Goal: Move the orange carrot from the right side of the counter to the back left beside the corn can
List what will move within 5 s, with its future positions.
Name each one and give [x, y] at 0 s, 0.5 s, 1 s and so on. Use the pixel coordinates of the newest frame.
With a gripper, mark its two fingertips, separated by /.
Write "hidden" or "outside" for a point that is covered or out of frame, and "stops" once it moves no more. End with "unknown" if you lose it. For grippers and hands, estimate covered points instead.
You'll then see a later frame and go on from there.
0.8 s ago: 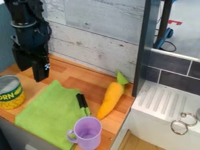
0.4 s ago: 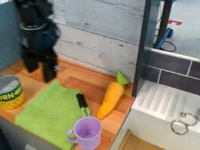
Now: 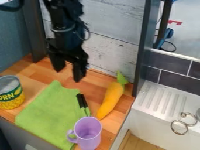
orange plush carrot: [112, 96] [112, 96] [112, 96] [115, 96] [117, 95] [107, 71] [73, 56] [61, 59] [49, 62] [37, 65] [35, 69]
black robot gripper: [58, 71]/[77, 82] [80, 86]/[99, 96] [92, 91]/[111, 101] [98, 101]/[116, 111] [105, 106]/[116, 113] [97, 83]/[108, 89] [62, 65]/[74, 71] [51, 68]/[63, 73] [40, 71]/[51, 75] [29, 74]/[40, 77] [22, 73]/[38, 76]

